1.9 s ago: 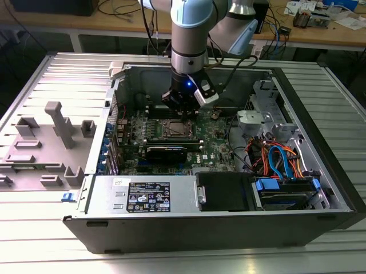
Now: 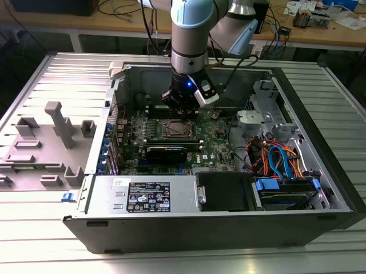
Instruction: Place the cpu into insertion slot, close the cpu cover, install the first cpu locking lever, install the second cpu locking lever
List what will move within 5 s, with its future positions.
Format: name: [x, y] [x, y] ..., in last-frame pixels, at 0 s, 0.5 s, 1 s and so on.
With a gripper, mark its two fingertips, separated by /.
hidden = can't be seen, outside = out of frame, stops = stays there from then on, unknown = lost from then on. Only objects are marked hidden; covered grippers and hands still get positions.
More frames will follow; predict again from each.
gripper: [184, 118]/[184, 118] [184, 119]/[184, 119] [184, 119]/[184, 119] [184, 119]/[184, 119] [184, 121]/[184, 121] [184, 122]/[184, 122] [184, 123]/[184, 123] [184, 122]/[184, 122] [184, 123]/[184, 123] stops

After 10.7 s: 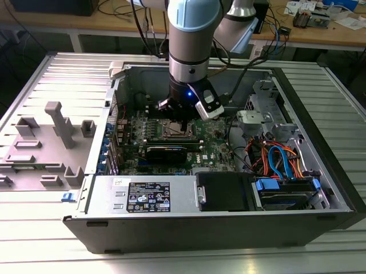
gripper: [183, 128]/[183, 128] [181, 131]/[181, 131] [175, 133]/[175, 133] [171, 134]/[170, 134] [167, 135]/[166, 135] [167, 135]/[166, 135] [167, 135]/[166, 135] [166, 136]/[166, 136] [165, 137]/[164, 137] stops

